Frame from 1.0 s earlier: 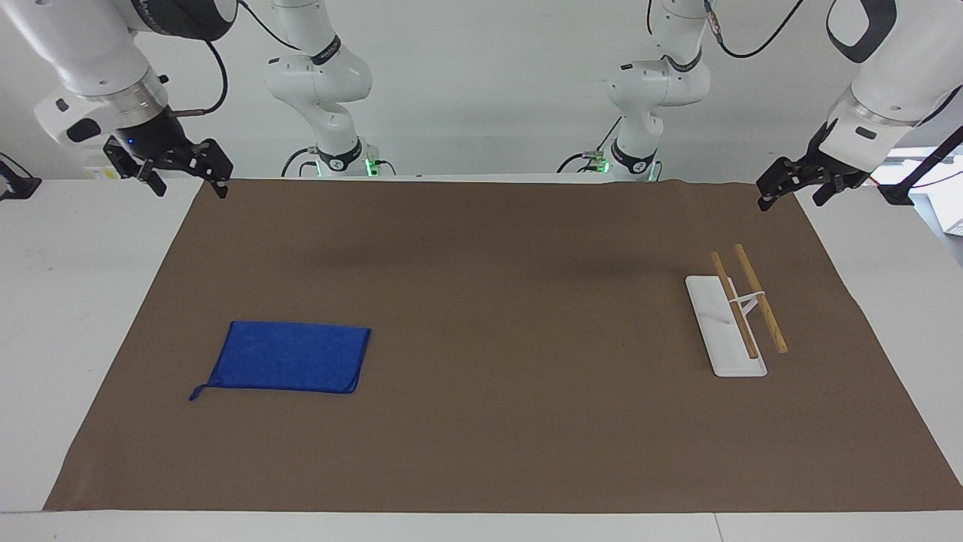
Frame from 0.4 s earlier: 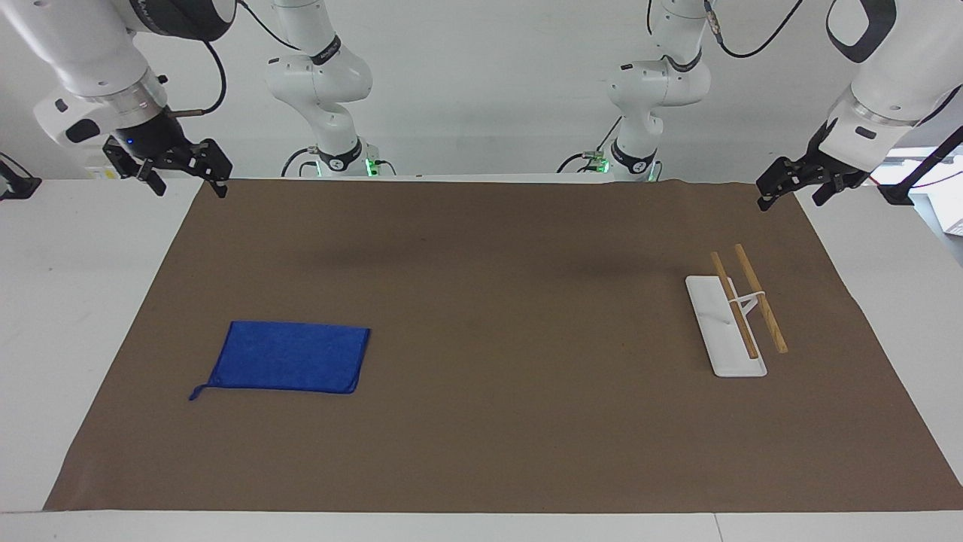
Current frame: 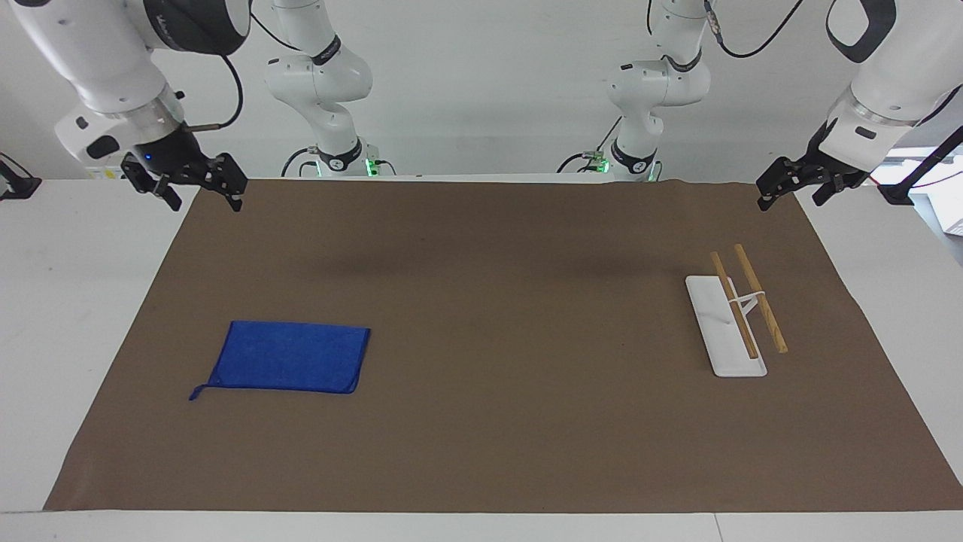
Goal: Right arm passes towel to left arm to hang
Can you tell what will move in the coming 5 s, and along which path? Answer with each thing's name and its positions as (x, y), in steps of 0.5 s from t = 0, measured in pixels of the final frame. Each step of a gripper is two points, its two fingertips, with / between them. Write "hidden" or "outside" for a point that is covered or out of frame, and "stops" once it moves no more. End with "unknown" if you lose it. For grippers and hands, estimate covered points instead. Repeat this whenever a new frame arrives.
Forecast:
blue towel: (290, 357) (290, 357) (290, 357) (290, 357) (290, 357) (293, 355) (324, 336) (411, 284) (493, 259) (534, 253) (545, 252)
robot's left gripper: (766, 206)/(817, 201) (766, 206)/(817, 201) (766, 206)/(817, 201) (766, 206)/(817, 201) (766, 206)/(817, 201) (766, 206)/(817, 201) (763, 203)/(813, 198) (779, 206)/(817, 186) (715, 243)/(725, 209) (627, 258)/(631, 223) (602, 267)/(606, 233)
robot's right gripper: (188, 210)/(243, 210) (251, 322)/(299, 320) (270, 330)/(311, 329) (279, 334)/(314, 331) (281, 334)/(313, 331) (294, 334)/(300, 333) (308, 310)/(311, 310) (410, 254)/(412, 254) (494, 235)/(496, 236) (534, 226)/(536, 228) (545, 224)/(547, 225)

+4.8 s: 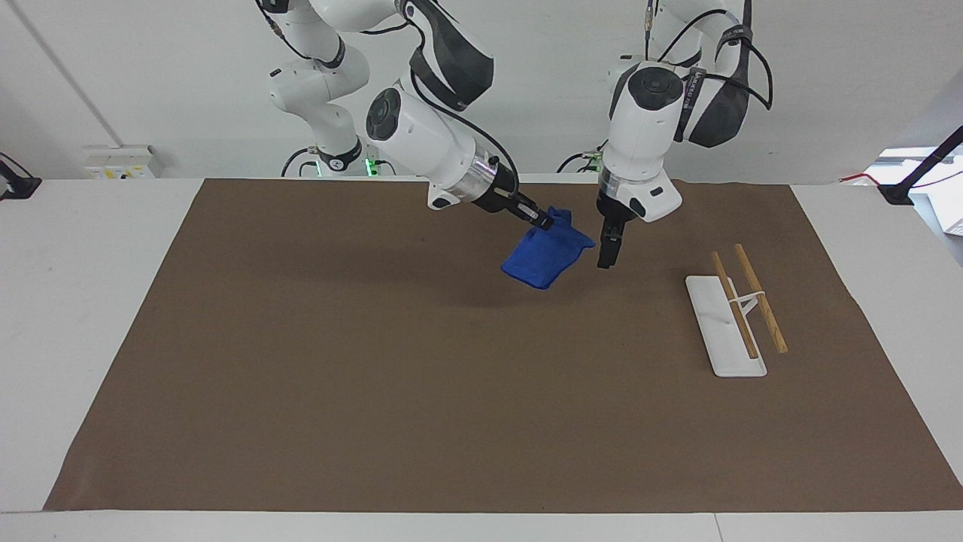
blue towel: (546, 251) (543, 253) (541, 253) (539, 253) (540, 263) (619, 290) (715, 291) (746, 293) (753, 297) (754, 297) (746, 301)
robot's left gripper: (605, 266)/(609, 231) (598, 266)/(602, 239) (583, 261)/(588, 236) (580, 249)/(580, 247) (582, 250)/(583, 249) (656, 253)/(656, 252) (760, 261)/(760, 260) (827, 269)/(827, 269) (830, 280)/(830, 279) (836, 283)/(836, 282) (829, 288)/(835, 266)
robot's right gripper: (547, 223)/(548, 224) (545, 225)/(547, 226) (544, 225)/(546, 226) (544, 225)/(546, 227) (538, 225)/(547, 231) (436, 271)/(479, 273) (249, 283)/(301, 283) (182, 185)/(240, 188) (183, 185)/(241, 186) (187, 179)/(245, 179) (190, 182)/(247, 182)

